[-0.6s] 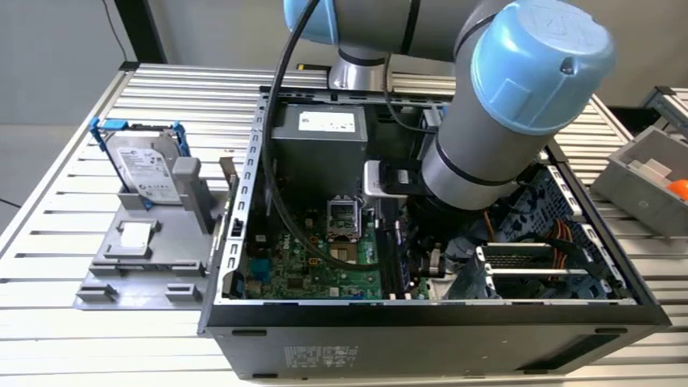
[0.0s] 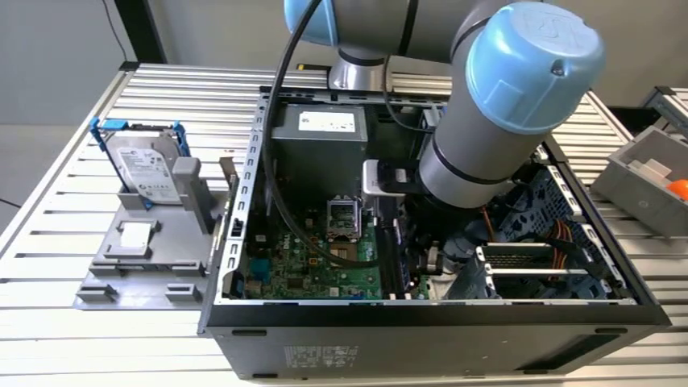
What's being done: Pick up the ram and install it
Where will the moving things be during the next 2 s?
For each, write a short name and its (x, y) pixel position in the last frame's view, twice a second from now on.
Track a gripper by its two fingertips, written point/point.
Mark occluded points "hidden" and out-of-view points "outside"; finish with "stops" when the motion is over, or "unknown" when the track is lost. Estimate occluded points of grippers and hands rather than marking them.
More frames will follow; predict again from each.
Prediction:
gripper: (407, 254)/(407, 254) (406, 248)/(406, 248) (404, 251)/(404, 251) (405, 248)/(405, 248) (408, 239)/(408, 239)

